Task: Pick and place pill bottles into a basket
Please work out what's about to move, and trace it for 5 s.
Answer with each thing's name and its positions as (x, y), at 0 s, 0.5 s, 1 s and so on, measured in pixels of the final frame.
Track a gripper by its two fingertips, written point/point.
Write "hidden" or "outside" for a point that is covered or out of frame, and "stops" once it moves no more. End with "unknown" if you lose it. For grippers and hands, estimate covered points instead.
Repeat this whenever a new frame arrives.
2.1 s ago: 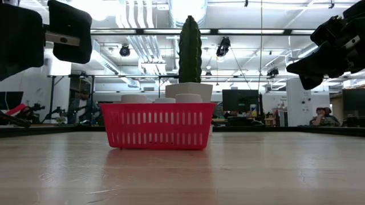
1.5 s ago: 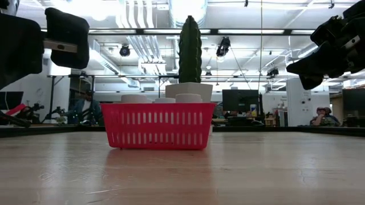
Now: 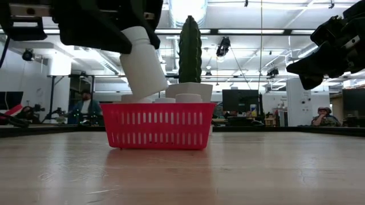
white pill bottle: (143, 62) (156, 69) (160, 65) (154, 85) (159, 103) (162, 118) (159, 120) stops
robot's left gripper: (155, 45)/(135, 48) (166, 52)/(151, 56) (169, 50)/(157, 54) (162, 63)/(149, 68) (165, 76)/(153, 82) (171, 71)/(156, 79) (171, 53)/(156, 59) (147, 28)/(135, 29) (132, 26)/(125, 26) (114, 13)/(108, 11) (99, 10)/(98, 10)

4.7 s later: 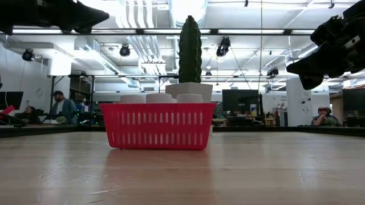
robot's left gripper: (107, 13)/(104, 11) (88, 4)/(88, 4) (79, 2)/(79, 2) outside (78, 12)/(78, 12) (83, 51)/(83, 51) (85, 57)/(85, 57) (86, 59)/(86, 59) (86, 63)/(86, 63) stops

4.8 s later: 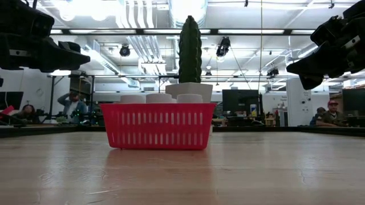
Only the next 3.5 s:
robot's left gripper: (87, 65)/(87, 65) (89, 51)/(89, 51) (94, 30)/(94, 30) (96, 46)/(96, 46) (97, 48)/(97, 48) (94, 60)/(94, 60) (94, 67)/(94, 67) (94, 67)/(94, 67)

